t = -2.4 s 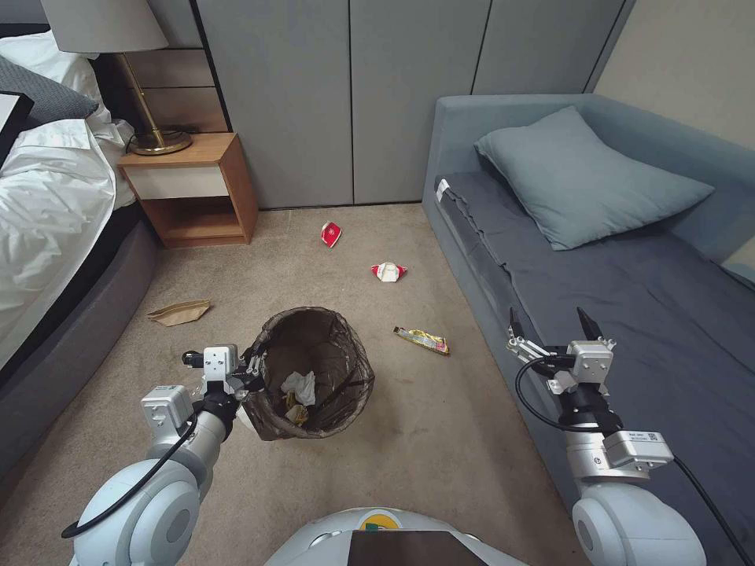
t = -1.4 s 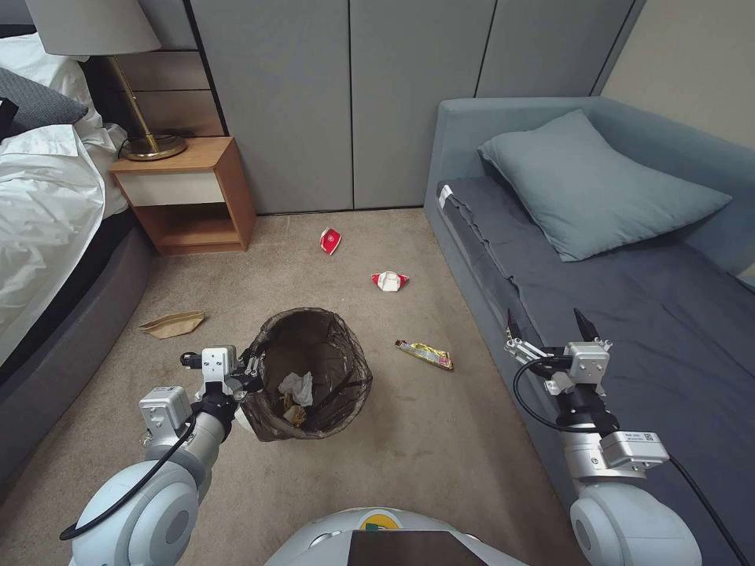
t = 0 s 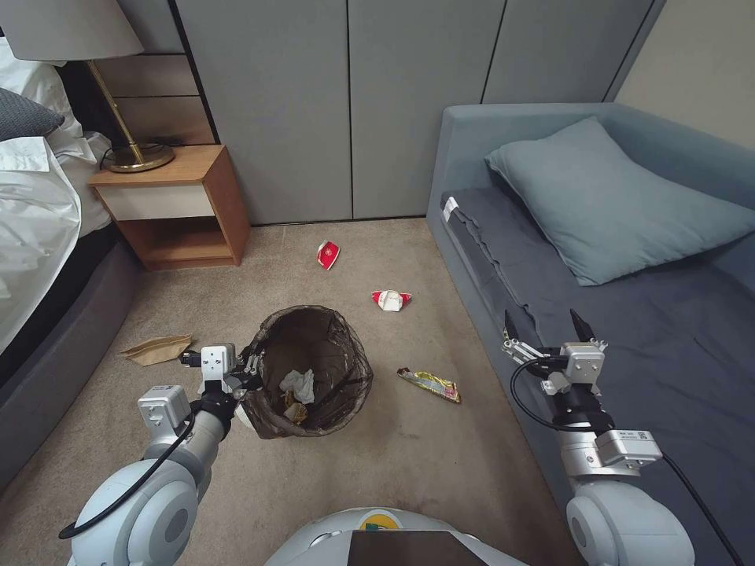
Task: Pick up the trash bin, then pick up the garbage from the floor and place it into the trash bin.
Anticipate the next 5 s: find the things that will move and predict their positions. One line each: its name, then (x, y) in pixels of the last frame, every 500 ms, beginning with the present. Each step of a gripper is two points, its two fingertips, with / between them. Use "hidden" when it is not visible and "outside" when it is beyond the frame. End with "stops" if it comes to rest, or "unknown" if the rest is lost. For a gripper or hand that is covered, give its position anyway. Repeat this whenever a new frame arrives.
trash bin with dark liner: (307, 371) (307, 370) (302, 370) (293, 372) stops
yellow snack wrapper: (431, 384) (433, 396) stops
robot's left gripper: (264, 338)/(268, 338) (263, 338)/(268, 338) (260, 338)/(264, 337) (248, 340)/(252, 340) (241, 339)/(245, 339) (244, 341)/(248, 340) stops
robot's right gripper: (571, 313)/(509, 314) (570, 313)/(508, 313) (549, 308)/(493, 312) (492, 313)/(451, 325) (467, 345)/(435, 361) (460, 361)/(430, 378) (456, 376)/(427, 393) (456, 382)/(428, 398) (455, 385)/(427, 402) (453, 388)/(425, 405) (448, 391)/(420, 407)

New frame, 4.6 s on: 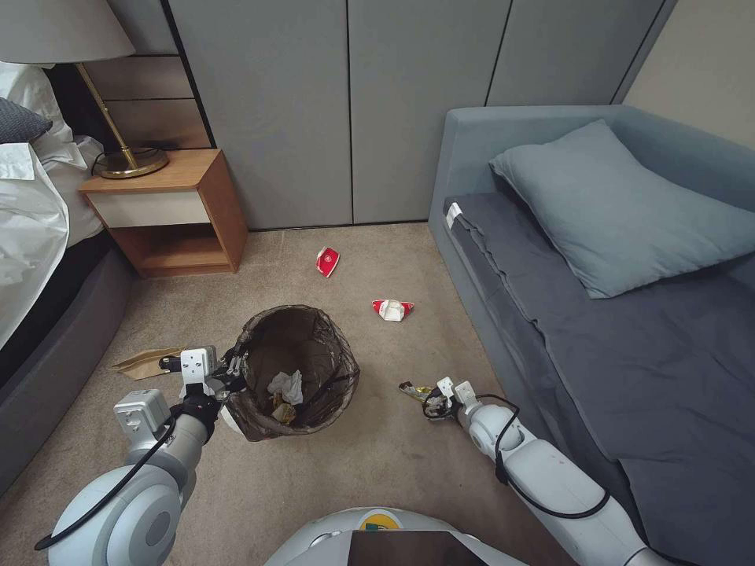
yellow snack wrapper: (434, 400) (434, 400) (434, 400) (432, 400) (435, 395) (441, 364) (438, 285) (361, 289) (303, 313) (291, 337) (298, 370)
robot's right gripper: (451, 389)/(423, 405) (447, 391)/(419, 407) (442, 393)/(415, 409) (438, 396)/(422, 405) (436, 399)/(435, 399) (445, 358)/(445, 358) (443, 286)/(443, 286) (371, 279)/(370, 279) (304, 323)/(304, 323) (303, 344)/(295, 353) (314, 339)/(287, 370)

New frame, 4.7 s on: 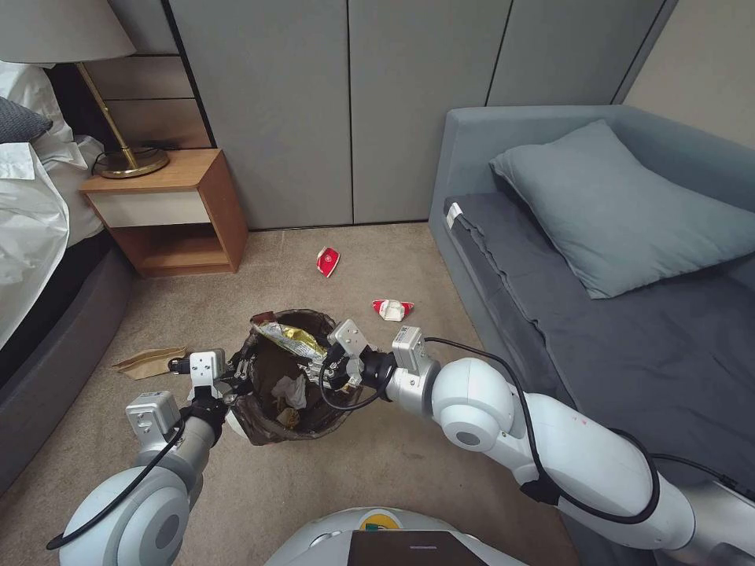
trash bin with dark liner: (295, 376) (295, 376) (297, 376) (297, 376) (296, 377) (295, 377) (295, 376) (295, 376) (297, 376) (291, 375) (280, 375)
yellow snack wrapper: (295, 343) (301, 388) (303, 402) (303, 403) (302, 404) (301, 404) (301, 403) (301, 402) (303, 402) (298, 401) (287, 401)
crushed red and white paper cup: (393, 309) (393, 309) (393, 309) (393, 309) (393, 309) (393, 314) (394, 328) (396, 352) (399, 379) (400, 399) (401, 400)
robot's left gripper: (254, 344)/(258, 343) (253, 344)/(257, 343) (253, 344)/(258, 344) (251, 343)/(255, 343) (251, 345)/(255, 344) (252, 345)/(256, 344) (252, 344)/(256, 343) (252, 344)/(256, 343) (253, 344)/(257, 343) (246, 343)/(250, 343) (232, 345)/(236, 344)
robot's right gripper: (309, 341)/(293, 359) (321, 336)/(285, 376) (344, 305)/(306, 340) (449, 248)/(403, 267) (554, 301)/(495, 305) (559, 309)/(499, 311) (560, 313)/(501, 315) (558, 315)/(499, 318) (553, 316)/(495, 318) (539, 319)/(485, 323) (482, 315)/(443, 331)

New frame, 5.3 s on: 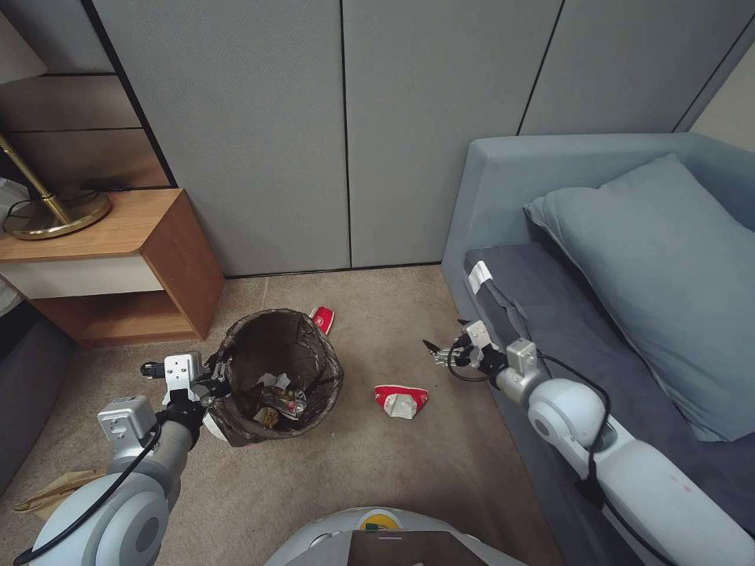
crushed red and white paper cup: (401, 400) (401, 400) (401, 400) (401, 400) (401, 398) (400, 395) (399, 392) (398, 355) (398, 309) (387, 276) (337, 296)
robot's right gripper: (458, 321)/(425, 341) (434, 355)/(407, 376) (427, 375)/(401, 397) (428, 378)/(403, 399) (423, 379)/(398, 400) (417, 384)/(397, 401) (408, 389)/(402, 394) (407, 385)/(406, 386) (419, 327)/(418, 328) (407, 272)/(405, 273) (356, 287)/(355, 289)

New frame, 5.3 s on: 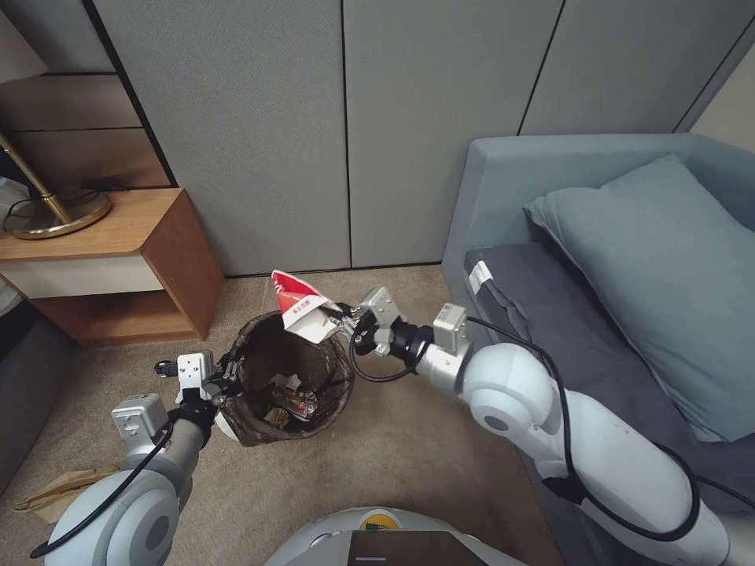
crushed red and white paper cup: (307, 308) (298, 337) (293, 358) (276, 384) (275, 386) stops
robot's right gripper: (328, 307)/(326, 308) (315, 335)/(313, 336) (313, 353)/(307, 360) (324, 342)/(300, 369) (348, 313)/(310, 349) (468, 259)/(421, 276) (536, 286)/(479, 290) (540, 286)/(483, 289) (542, 288)/(485, 291) stops

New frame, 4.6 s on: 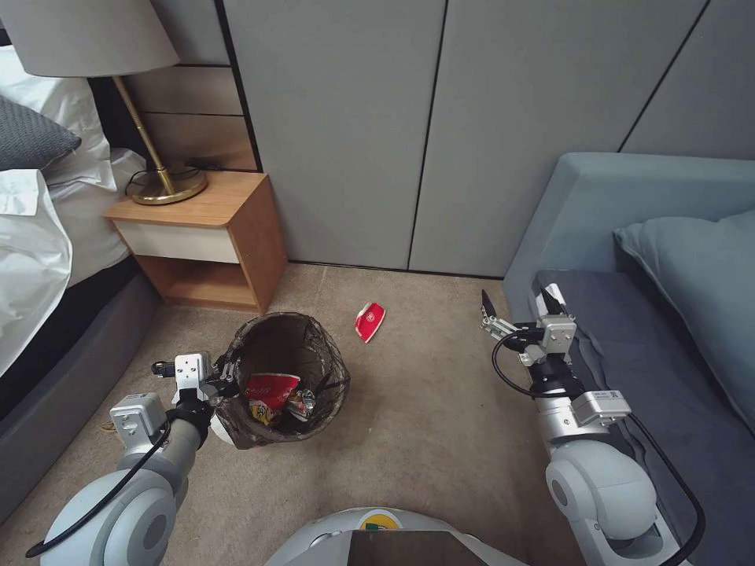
robot's right gripper: (542, 291)/(486, 293) (538, 293)/(483, 294) (538, 294)/(484, 293) (541, 297)/(486, 296) (539, 298)/(484, 298) (533, 299)/(479, 299) (493, 296)/(449, 296) (451, 318)/(414, 317) (427, 339)/(393, 337) (418, 352)/(386, 350) (412, 353)/(381, 349)

